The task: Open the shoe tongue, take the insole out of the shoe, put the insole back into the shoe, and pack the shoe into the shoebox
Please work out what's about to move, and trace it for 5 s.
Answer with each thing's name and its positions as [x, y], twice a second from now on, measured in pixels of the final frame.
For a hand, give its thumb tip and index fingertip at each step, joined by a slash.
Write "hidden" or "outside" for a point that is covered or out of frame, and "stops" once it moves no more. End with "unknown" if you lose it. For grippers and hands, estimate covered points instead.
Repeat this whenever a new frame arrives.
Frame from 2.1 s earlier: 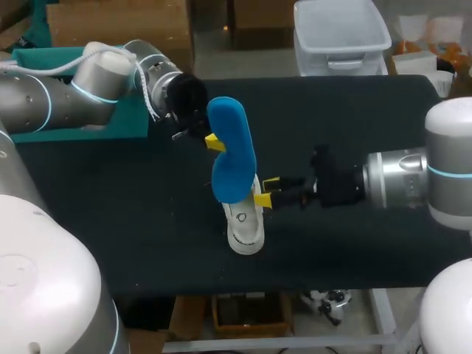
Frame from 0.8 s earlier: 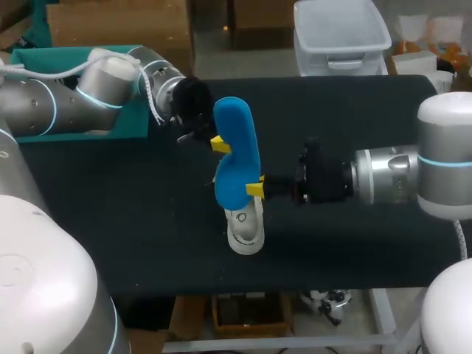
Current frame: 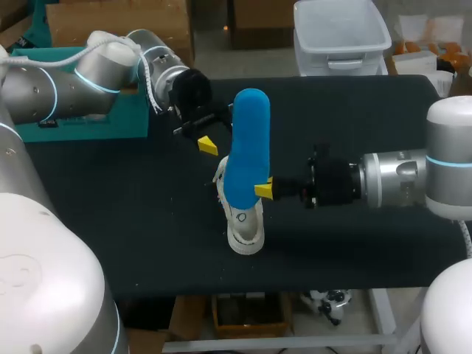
blue and white insole: [248, 151] [250, 156] [251, 161] [255, 166] [256, 173] [258, 179] [253, 184] [248, 190] [249, 187] [250, 180] [252, 180]
robot's left gripper: [227, 138] [221, 131] [223, 125] [215, 118] [213, 114] [209, 113] [208, 113] [205, 114] [204, 116] [202, 117] [210, 136]
robot's right gripper: [261, 188] [267, 185] [269, 190] [274, 191] [274, 190] [275, 192] [269, 195] stops

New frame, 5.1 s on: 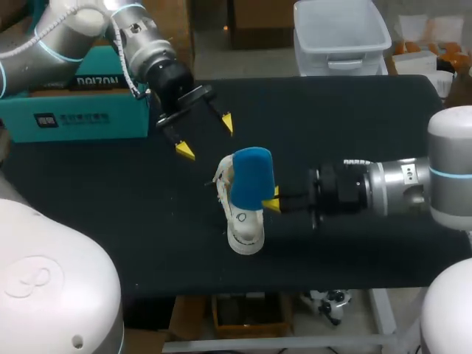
blue and white insole: [252, 180] [254, 180] [255, 179] [255, 179] [252, 177] [250, 176] [251, 174] [254, 170] [248, 175] [243, 178] [236, 187]
robot's left gripper: [211, 139] [214, 158] [207, 156] [208, 160] [214, 161] [225, 168] [230, 173] [233, 176] [232, 177] [228, 176] [222, 178]
robot's right gripper: [268, 198] [269, 201] [270, 197] [269, 199] [266, 196] [264, 196] [265, 196] [265, 195] [265, 192] [270, 186] [279, 190]

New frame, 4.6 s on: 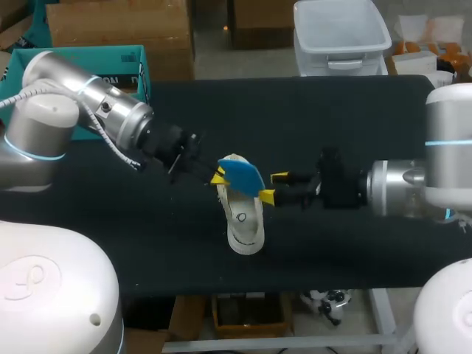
blue and white insole: [242, 178] [235, 190] [234, 194] [234, 198] [234, 202] [235, 206] [236, 209] [236, 212] [237, 214] [240, 216] [241, 216]
robot's left gripper: [227, 176] [221, 180] [221, 182] [222, 183] [222, 189] [219, 201] [220, 206] [225, 199] [225, 197] [227, 198] [230, 201]
robot's right gripper: [272, 186] [279, 192] [279, 191] [269, 195] [263, 210] [259, 219] [258, 218] [257, 219] [257, 216] [258, 215] [259, 213]

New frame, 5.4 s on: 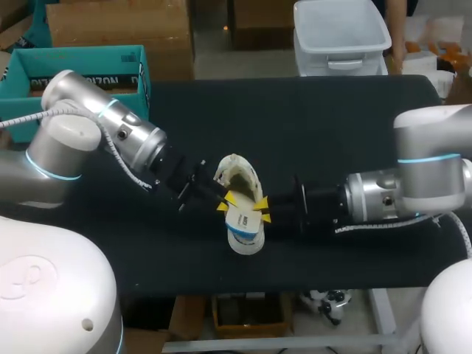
hand on the right: outside [409, 49]/[414, 66] [407, 55]/[411, 72] [409, 37]/[411, 58] [418, 30]/[423, 46] [423, 58]/[428, 69] [413, 56]/[413, 69] [408, 47]/[401, 64] outside outside outside

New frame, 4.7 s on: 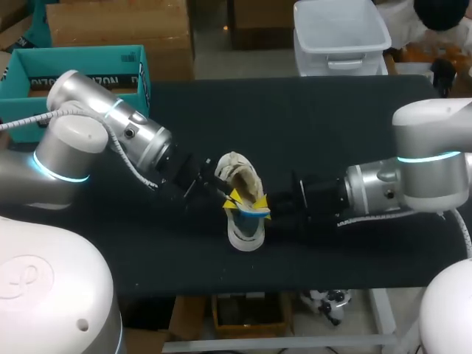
hand on the right: outside outside outside outside outside [419, 68]/[423, 77] [422, 68]/[427, 77] [421, 71]/[427, 82] [412, 71]/[417, 79] stops
robot's left gripper: [237, 201] [234, 200] [237, 199] [237, 203] [237, 202] [236, 202] [238, 199] [235, 199] [225, 188] [212, 172] [205, 163]
robot's right gripper: [259, 211] [254, 210] [254, 207] [258, 207] [259, 208] [260, 211] [257, 209] [258, 211] [257, 213] [260, 214] [260, 221]

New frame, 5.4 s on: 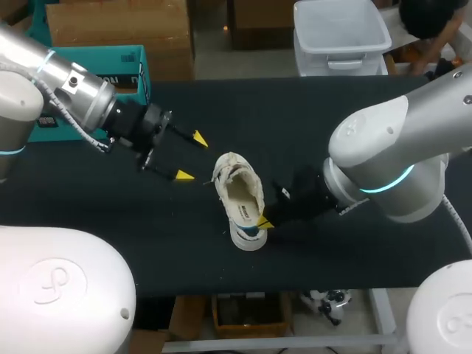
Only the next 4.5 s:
hand on the left: outside outside outside outside outside [398, 50]/[391, 60] [400, 56]/[393, 66] [402, 55]/[394, 65] [398, 61]/[392, 69] [396, 60]/[391, 69]
hand on the right: [409, 69]/[414, 77] [418, 70]/[425, 79] [421, 70]/[427, 78] [412, 61]/[419, 69] [412, 63]/[419, 70] [415, 68]/[420, 74] [419, 52]/[428, 61] [424, 28]/[435, 37] [421, 50]/[431, 57] outside
robot's left gripper: [195, 158] [192, 157] [188, 162] [184, 167] [182, 170] [181, 171] [179, 170] [176, 169] [175, 170] [172, 170]
robot's right gripper: [264, 223] [263, 213] [272, 221] [279, 221] [279, 222] [275, 222] [273, 216] [271, 216] [266, 222] [262, 226]

